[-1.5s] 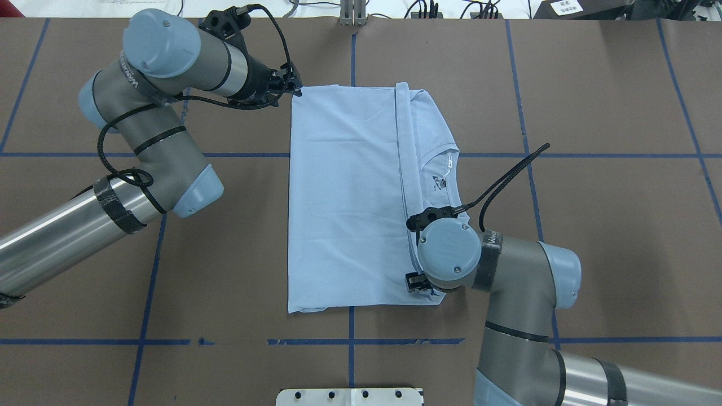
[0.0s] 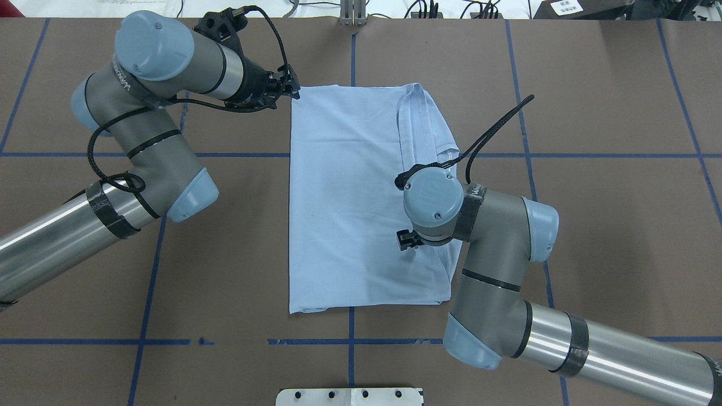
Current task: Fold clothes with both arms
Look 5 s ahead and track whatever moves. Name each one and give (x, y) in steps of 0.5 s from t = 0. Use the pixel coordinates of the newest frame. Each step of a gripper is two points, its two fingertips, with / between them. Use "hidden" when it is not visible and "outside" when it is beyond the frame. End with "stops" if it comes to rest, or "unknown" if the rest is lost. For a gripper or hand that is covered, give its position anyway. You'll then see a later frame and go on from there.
robot's left gripper: (276, 104)/(297, 95) (274, 106)/(296, 97) (277, 107)/(298, 98) (275, 109)/(297, 99) (271, 111)/(292, 102) (270, 111)/(292, 102) (271, 112)/(292, 102) (271, 112)/(293, 102) (271, 112)/(293, 102) (272, 111)/(293, 102) (273, 148)/(294, 136)
robot's right gripper: (418, 243)/(458, 231) (457, 232)/(496, 217) (477, 226)/(517, 210) (437, 230)/(480, 235) (414, 255)/(451, 274) (415, 270)/(444, 288) (419, 273)/(449, 292) (422, 275)/(451, 293) (428, 279)/(446, 290) (435, 284)/(438, 286) (431, 286)/(434, 288)

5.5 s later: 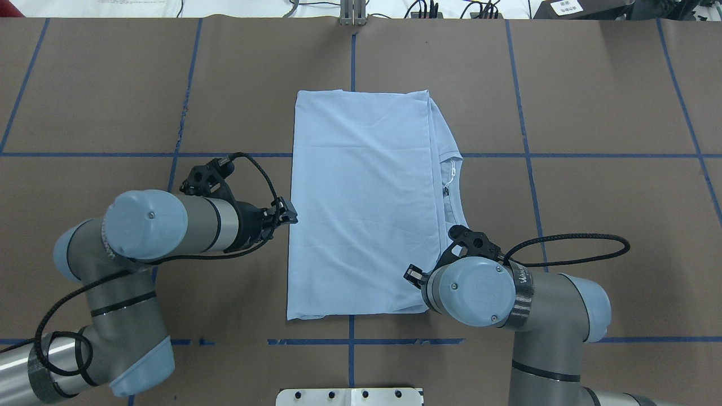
light blue T-shirt: (371, 205) (371, 205) (371, 205) (371, 205) (371, 205) (371, 208) (373, 220) (376, 218) (376, 192) (377, 179) (375, 169)
robot's left gripper: (273, 234)/(295, 220) (283, 287)/(306, 272) (284, 309)/(308, 294) (283, 319)/(307, 304) (284, 322)/(304, 309) (296, 321)/(297, 321) (298, 333)/(298, 332) (304, 316)/(304, 315) (295, 225)/(296, 224) (295, 170)/(296, 169) (294, 129)/(295, 129)
robot's right gripper: (429, 289)/(432, 291) (428, 289)/(431, 291) (428, 289)/(431, 291) (428, 289)/(431, 291) (428, 289)/(430, 291) (427, 289)/(430, 290) (440, 298)/(443, 300) (438, 289)/(441, 291) (430, 214)/(433, 216) (426, 165)/(428, 167) (415, 132)/(416, 134)

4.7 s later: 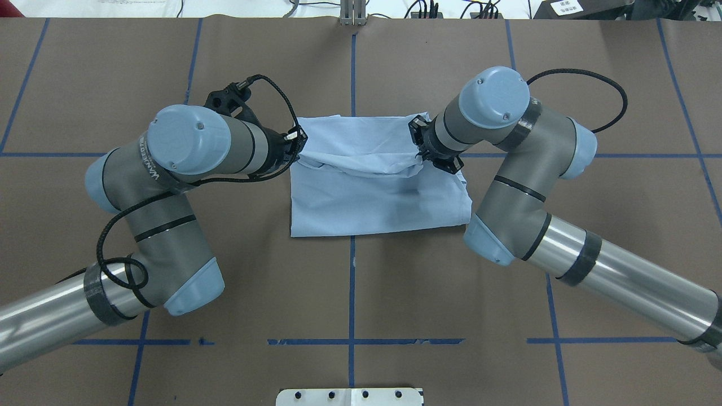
light blue T-shirt: (377, 176) (374, 165) (373, 161) (373, 161) (381, 156) (387, 152) (393, 147) (398, 143) stops
robot's left gripper: (295, 156)/(296, 156) (291, 113)/(293, 112) (268, 108)/(299, 90) (252, 112)/(286, 92) (249, 113)/(283, 93) (246, 112)/(280, 91) (218, 115)/(254, 102) (88, 85)/(126, 90) outside outside outside
robot's right gripper: (422, 155)/(424, 157) (413, 114)/(420, 120) (405, 90)/(432, 111) (390, 134)/(406, 144) (423, 121)/(423, 121) (476, 76)/(476, 76) (539, 62)/(539, 62) (645, 55)/(645, 55) outside outside outside

